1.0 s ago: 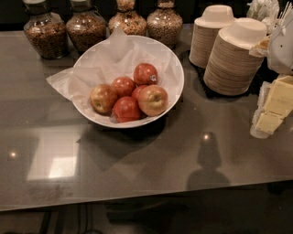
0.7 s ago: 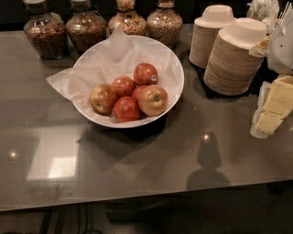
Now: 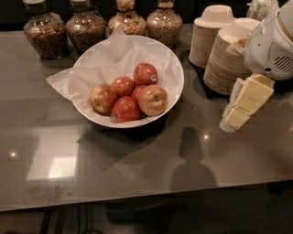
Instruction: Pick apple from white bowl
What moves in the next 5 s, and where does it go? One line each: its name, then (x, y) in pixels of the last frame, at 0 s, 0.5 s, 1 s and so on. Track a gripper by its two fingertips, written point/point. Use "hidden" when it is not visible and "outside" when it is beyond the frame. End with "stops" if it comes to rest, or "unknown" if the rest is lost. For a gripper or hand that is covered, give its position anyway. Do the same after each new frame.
robot gripper with yellow fingers: (225, 128)/(228, 50) (203, 124)/(209, 52) (182, 120)/(189, 55) (163, 116)/(171, 57) (149, 112)/(157, 60) (145, 111)/(153, 65) (144, 112)/(150, 69) (144, 115)/(150, 74) (144, 117)/(151, 80) (145, 116)/(151, 82) (146, 114)/(152, 84)

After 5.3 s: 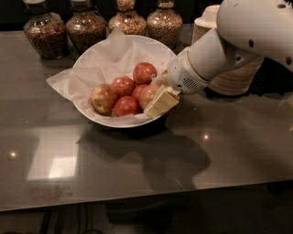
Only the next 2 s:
large red-yellow apple: (153, 99) (153, 99) (150, 91) (145, 77) (139, 57)
robot gripper with yellow fingers: (147, 113)/(152, 85) (147, 113)/(152, 85) (145, 106)/(149, 77) (140, 93)/(143, 62) (136, 75)/(137, 40)

